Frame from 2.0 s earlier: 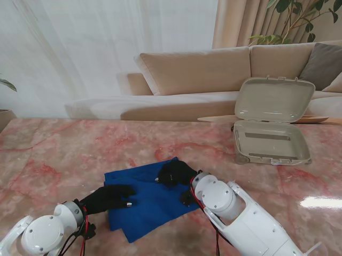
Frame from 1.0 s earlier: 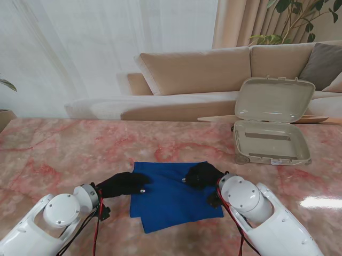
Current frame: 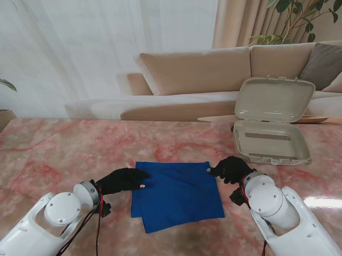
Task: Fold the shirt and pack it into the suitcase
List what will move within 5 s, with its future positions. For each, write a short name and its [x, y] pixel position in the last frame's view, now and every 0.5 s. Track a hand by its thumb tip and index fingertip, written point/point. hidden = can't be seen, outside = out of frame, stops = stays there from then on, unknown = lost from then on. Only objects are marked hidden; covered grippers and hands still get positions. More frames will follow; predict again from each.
blue shirt: [176, 195] [176, 195] [176, 195] [174, 195] [172, 195] [172, 195] [172, 194] [176, 192] [177, 189] [172, 189] [167, 190]
left hand: [144, 186]/[149, 176] [145, 186]/[150, 177] [146, 188]/[151, 178] [146, 188]/[152, 178] [146, 188]/[152, 178] [146, 190]/[150, 180] [144, 196]/[148, 186] [149, 197]/[154, 187] [153, 195]/[159, 186] [154, 194]/[160, 186] [156, 193]/[162, 185]
right hand: [207, 170]/[213, 173] [210, 175]/[218, 179] [208, 181]/[217, 183] [203, 184]/[213, 181] [203, 186]/[210, 179] [204, 185]/[208, 177] [204, 184]/[207, 174] [202, 178]/[206, 168] [195, 172]/[199, 162] [180, 172]/[184, 161] [168, 176]/[172, 165]

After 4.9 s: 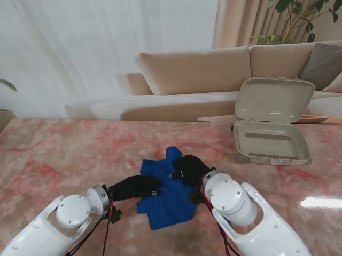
blue shirt: [168, 190] [164, 190] [163, 191] [163, 192] stops
left hand: [156, 194]/[162, 185] [157, 193]/[163, 184] [154, 191]/[160, 183] [145, 185]/[150, 175] [141, 178]/[144, 167] [147, 166]/[151, 156] [158, 160]/[162, 154] [160, 164]/[165, 159] [158, 166]/[163, 160] [155, 157]/[159, 151] [154, 157]/[158, 153]
right hand: [170, 175]/[174, 165] [160, 179]/[163, 168] [156, 181]/[160, 171] [153, 177]/[158, 175] [155, 176]/[160, 178] [163, 182]/[168, 184] [163, 192]/[168, 197] [159, 201]/[164, 207] [158, 205]/[163, 211] [166, 202]/[170, 207] [175, 202]/[179, 209]

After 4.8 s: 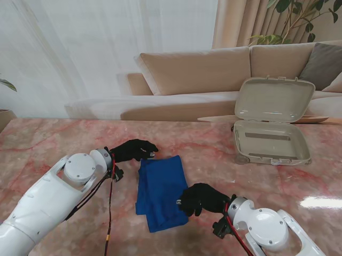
blue shirt: [162, 194] [162, 194] [163, 195] [164, 197] [165, 200] [165, 202] [165, 203] [165, 203] [165, 203] [164, 210] [164, 213]
left hand: [154, 155]/[158, 150] [154, 160]/[158, 157] [149, 170]/[153, 166] [144, 183]/[148, 177] [143, 194]/[147, 188] [142, 201]/[145, 196] [137, 195]/[140, 189] [145, 182]/[149, 177] [153, 184]/[158, 179] [154, 199]/[159, 194] [150, 196]/[155, 190]
right hand: [177, 202]/[181, 208] [171, 204]/[176, 211] [173, 201]/[178, 208] [179, 194]/[184, 200] [181, 187]/[187, 193] [184, 183]/[189, 188] [188, 179]/[194, 184] [183, 182]/[188, 186] [175, 189]/[180, 194] [177, 199]/[182, 205] [183, 197]/[187, 201]

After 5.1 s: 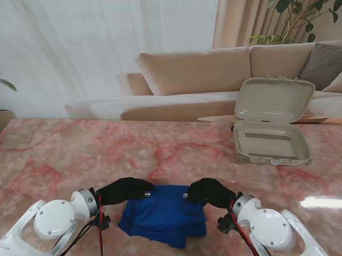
small beige suitcase: [273, 122] [273, 122] [273, 122] [273, 122] [273, 122] [273, 122] [273, 122] [271, 122] [270, 122] [264, 124] [251, 124]
left hand: [150, 194]/[154, 188] [137, 167]/[139, 159] [133, 164]/[132, 155] [130, 166]/[130, 159] [129, 169]/[128, 162] [129, 170]/[129, 164] [129, 172]/[129, 165] [129, 173]/[130, 166] [130, 173]/[130, 167] [128, 175]/[129, 169] [128, 177]/[128, 171]
right hand: [184, 196]/[189, 199] [202, 161]/[206, 156] [217, 151]/[221, 136] [227, 151]/[232, 134] [234, 154]/[239, 139] [238, 156]/[244, 143] [238, 159]/[244, 149] [238, 159]/[243, 151] [235, 159]/[238, 152] [224, 161]/[228, 153] [212, 164]/[215, 154]

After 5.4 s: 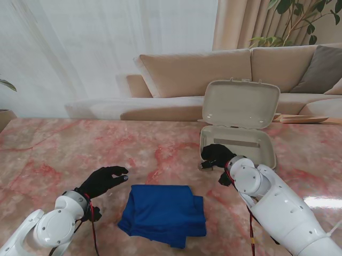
small beige suitcase: [239, 125] [221, 126] [205, 126] [193, 126] [183, 127] [178, 127] stops
left hand: [127, 178]/[128, 172] [127, 179]/[127, 173] [126, 180]/[127, 175] [125, 181]/[125, 176] [125, 182]/[125, 176] [124, 182]/[124, 177] [126, 182]/[126, 176] [133, 179]/[134, 174] [140, 176]/[141, 171] [145, 181]/[145, 173] [149, 188]/[149, 177]
right hand: [199, 166]/[204, 156] [182, 166]/[185, 157] [168, 167]/[170, 158] [156, 167]/[157, 159] [146, 167]/[147, 159] [141, 165]/[141, 159] [143, 165]/[144, 159] [155, 168]/[158, 161] [167, 171]/[172, 163] [170, 180]/[175, 170] [171, 192]/[176, 177]

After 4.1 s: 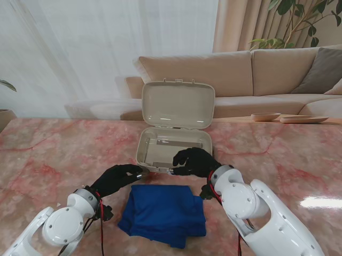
left hand: [142, 175]/[142, 170] [146, 183]/[146, 174] [150, 190]/[150, 177] [153, 197]/[153, 181] [156, 200]/[157, 177] [156, 203]/[159, 179] [157, 207]/[161, 184] [157, 213]/[162, 187] [155, 216]/[161, 190] [152, 216]/[160, 193] [153, 213]/[161, 193]
right hand: [169, 171]/[174, 164] [170, 183]/[175, 171] [172, 194]/[176, 178] [173, 205]/[177, 185] [169, 208]/[174, 187] [166, 211]/[170, 188] [171, 214]/[172, 189] [173, 211]/[173, 188] [174, 208]/[174, 188] [176, 207]/[175, 188] [177, 205]/[175, 188]

